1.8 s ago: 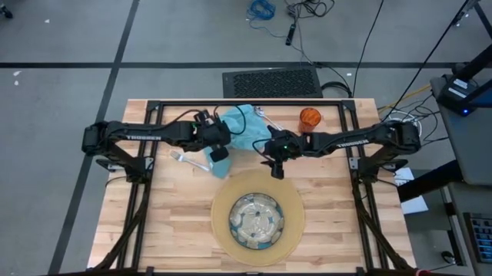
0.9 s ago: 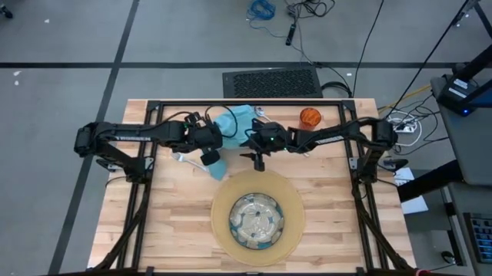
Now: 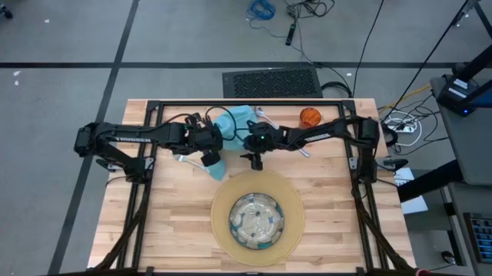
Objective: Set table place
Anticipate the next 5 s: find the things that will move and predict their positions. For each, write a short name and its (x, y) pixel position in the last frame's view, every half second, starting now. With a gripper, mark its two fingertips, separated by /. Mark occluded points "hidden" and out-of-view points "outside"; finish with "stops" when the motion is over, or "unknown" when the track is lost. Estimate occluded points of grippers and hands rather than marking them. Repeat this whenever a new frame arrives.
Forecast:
robot's left gripper: (212, 135)/(212, 135) (203, 129)/(203, 129) (201, 128)/(201, 128) (198, 128)/(198, 128) (197, 132)/(197, 132) (197, 145)/(199, 149) (206, 147)/(210, 155) (208, 147)/(212, 155) (208, 155)/(212, 163) (209, 155)/(212, 163) (207, 154)/(208, 157)
robot's right gripper: (240, 156)/(240, 149) (250, 148)/(250, 148) (252, 148)/(252, 148) (254, 150)/(254, 148) (259, 147)/(259, 147) (256, 137)/(256, 137) (259, 119)/(259, 119) (261, 110)/(261, 110) (261, 109)/(261, 109) (261, 107)/(261, 107) (263, 105)/(263, 105)

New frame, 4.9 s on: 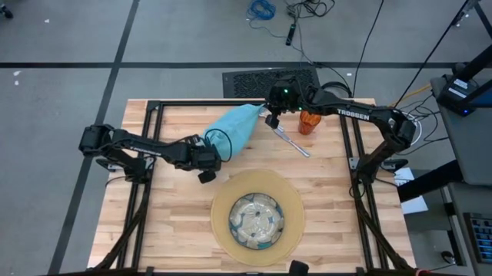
light blue cloth napkin: (230, 134) (232, 121) (234, 107) (237, 94) (243, 111) (248, 127) (252, 143) (245, 144) (243, 118) (246, 113) (245, 131)
robot's left gripper: (207, 154)/(208, 157) (203, 153)/(203, 153) (194, 123)/(194, 123) (182, 78)/(182, 78) (175, 71)/(175, 71) (181, 86)/(181, 86) (191, 102)/(191, 102) (182, 88)/(182, 88) (189, 52)/(189, 52) (195, 97)/(195, 97) (196, 131)/(196, 131)
robot's right gripper: (263, 105)/(263, 105) (263, 103)/(263, 103) (263, 84)/(263, 84) (278, 53)/(278, 53) (278, 67)/(278, 67) (294, 85)/(294, 85) (296, 110)/(296, 110) (299, 100)/(299, 100) (287, 64)/(287, 64) (281, 108)/(281, 108) (284, 144)/(284, 144)

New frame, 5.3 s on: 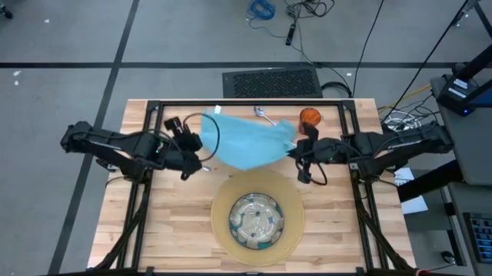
light blue cloth napkin: (244, 142) (249, 145) (255, 170) (251, 195) (251, 200) (249, 190) (248, 184) (247, 173) (247, 160) (246, 156) (245, 155)
robot's left gripper: (197, 134)/(197, 134) (195, 119)/(195, 119) (198, 146)/(198, 146) (191, 161)/(191, 161) (199, 149)/(199, 149) (202, 132)/(202, 132) (201, 124)/(201, 124) (210, 112)/(210, 112) (204, 96)/(208, 101) (199, 90)/(207, 99) (205, 78)/(214, 87)
robot's right gripper: (285, 153)/(285, 153) (298, 132)/(298, 132) (307, 162)/(307, 162) (318, 182)/(318, 182) (312, 164)/(312, 164) (298, 150)/(298, 150) (288, 136)/(288, 136) (283, 120)/(283, 120) (288, 106)/(291, 101) (286, 102)/(292, 95) (281, 109)/(286, 101)

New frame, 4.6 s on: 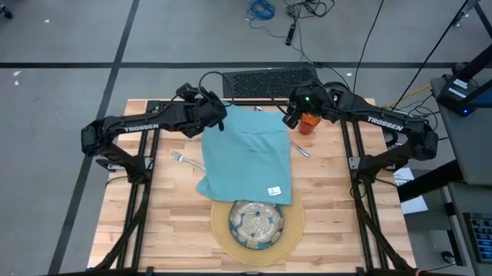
robot's left gripper: (198, 87)/(206, 96) (202, 77)/(211, 86) (211, 93)/(219, 102) (201, 137)/(205, 145) (194, 172)/(197, 178) (202, 181)/(202, 181) (204, 188)/(204, 188) (198, 198)/(198, 198) (198, 205)/(198, 205) stops
robot's right gripper: (285, 104)/(290, 97) (280, 110)/(285, 102) (279, 111)/(283, 103) (275, 128)/(278, 119) (274, 137)/(276, 128) (272, 135)/(274, 126) (272, 136)/(274, 127) (272, 136)/(274, 127) (279, 156)/(280, 148) (284, 183)/(285, 175) (291, 189)/(295, 182)

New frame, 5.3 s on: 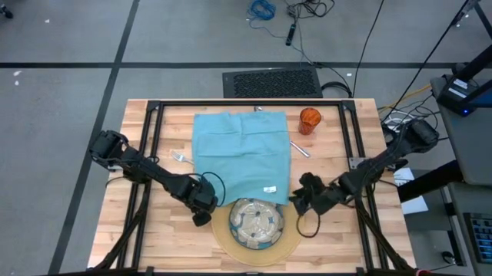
light blue cloth napkin: (240, 158) (240, 158) (240, 158) (240, 158) (240, 160) (240, 163) (243, 166) (244, 172) (245, 179) stops
robot's left gripper: (200, 205)/(200, 205) (202, 205)/(202, 205) (201, 206)/(201, 206) (201, 206)/(201, 206) (201, 207)/(201, 207) (200, 210)/(200, 210) (199, 210)/(199, 210) (200, 221)/(200, 221) (198, 231)/(198, 231) (201, 233)/(201, 233) (201, 236)/(201, 238)
robot's right gripper: (288, 198)/(292, 193) (286, 195)/(291, 191) (281, 200)/(286, 197) (282, 199)/(286, 195) (283, 196)/(283, 196) (284, 200)/(284, 200) (291, 209)/(291, 209) (293, 216)/(293, 216) (296, 222)/(296, 222) (294, 226)/(294, 226) (297, 229)/(298, 226)

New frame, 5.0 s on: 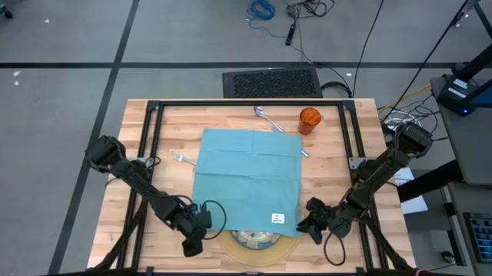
robot's left gripper: (201, 236)/(201, 238) (225, 187)/(226, 193) (212, 133)/(215, 139) (202, 132)/(205, 137) (215, 140)/(217, 146) (223, 138)/(225, 144) (227, 119)/(231, 122) (248, 135)/(253, 138) (250, 135)/(254, 138) (251, 138)/(256, 139) (250, 140)/(254, 141)
robot's right gripper: (297, 229)/(298, 226) (291, 210)/(294, 204) (290, 190)/(293, 184) (295, 176)/(298, 170) (298, 190)/(299, 183) (297, 203)/(297, 196) (280, 189)/(281, 183) (275, 201)/(275, 194) (281, 217)/(277, 209) (283, 222)/(278, 214) (283, 223)/(278, 215)

